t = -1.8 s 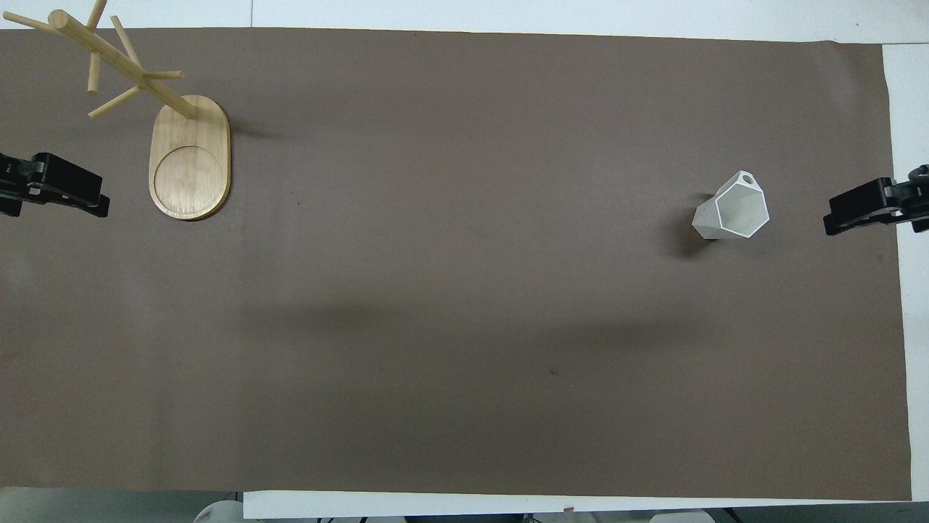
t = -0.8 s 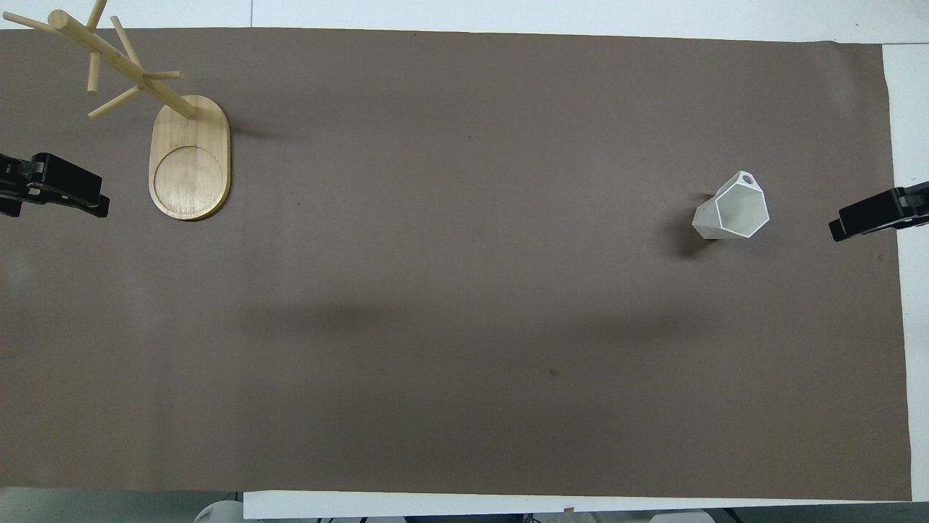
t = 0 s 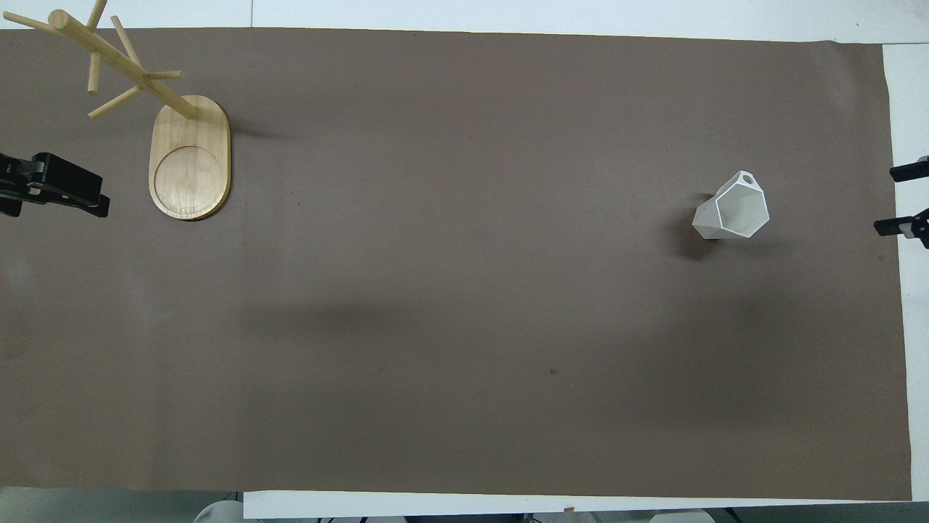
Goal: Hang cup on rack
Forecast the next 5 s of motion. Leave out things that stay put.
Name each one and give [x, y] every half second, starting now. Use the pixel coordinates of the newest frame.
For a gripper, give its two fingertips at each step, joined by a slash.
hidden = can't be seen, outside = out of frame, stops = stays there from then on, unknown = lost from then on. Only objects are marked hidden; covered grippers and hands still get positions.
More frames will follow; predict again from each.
white faceted cup: [732, 208] [732, 208] [732, 208] [732, 208] [732, 208] [729, 209] [727, 209] [722, 210] [680, 201] [575, 178] [497, 172]
robot's left gripper: [97, 207]/[14, 207] [97, 207]/[14, 207] [97, 207]/[14, 207] [97, 207]/[14, 207] [97, 207]/[14, 207] [97, 207]/[14, 207] [97, 207]/[14, 207] [97, 207]/[14, 207] [97, 207]/[14, 207] [98, 207]/[15, 207] [131, 212]/[46, 210]
robot's right gripper: [893, 175]/[878, 225] [829, 178]/[828, 230] [787, 191]/[784, 242] [757, 191]/[753, 241] [740, 196]/[735, 245] [729, 196]/[724, 246] [714, 194]/[710, 244] [704, 198]/[701, 242] [667, 191]/[668, 234] [551, 166]/[551, 210] [477, 162]/[474, 208]

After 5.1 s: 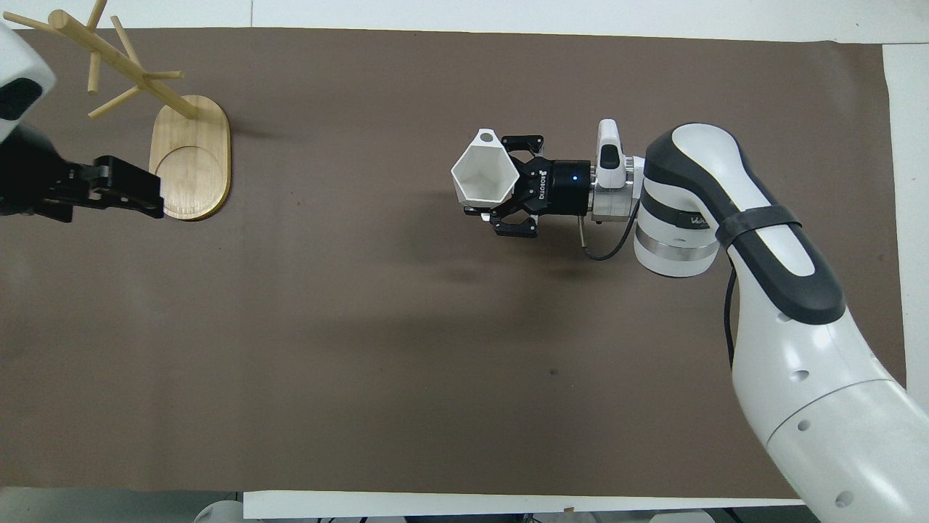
white faceted cup: [483, 171] [445, 178] [439, 186] [444, 190] [447, 193] [442, 188] [407, 161] [326, 108] [266, 115] [240, 129] [223, 101]
robot's left gripper: [156, 207]/[70, 212] [361, 199]/[288, 222] [405, 176]/[342, 200] [428, 187]/[368, 209] [421, 203]/[408, 209] [419, 206]/[416, 207] [396, 186]/[393, 188] [302, 122]/[299, 124] [235, 135]/[233, 137] [220, 156]/[219, 158] [207, 125]/[206, 127]
robot's right gripper: [468, 160]/[464, 206] [434, 164]/[425, 211] [429, 171]/[418, 218] [433, 174]/[422, 220] [435, 178]/[424, 224] [440, 178]/[428, 225] [457, 161]/[441, 218] [507, 134]/[492, 195] [615, 136]/[603, 195] [715, 153]/[693, 201] [826, 177]/[777, 204]

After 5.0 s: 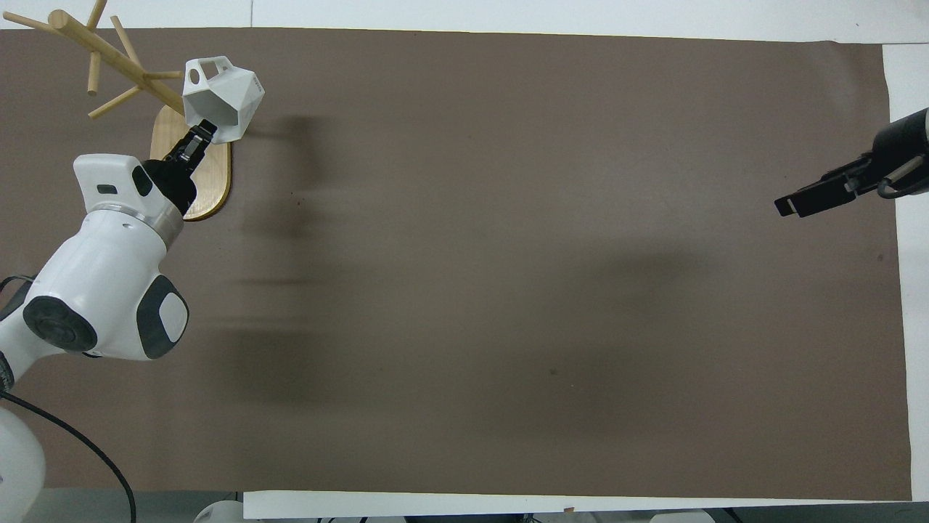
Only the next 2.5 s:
white faceted cup: [222, 99] [207, 92] [191, 100] [183, 95] stops
robot's left gripper: [206, 123]/[205, 125] [195, 116]/[194, 117] [181, 124]/[179, 130] [186, 140]/[168, 182] [137, 182]/[84, 221] [84, 213]/[4, 221]
robot's right gripper: [834, 179]/[783, 206] outside/[882, 231] outside/[872, 234] outside/[884, 241] stops

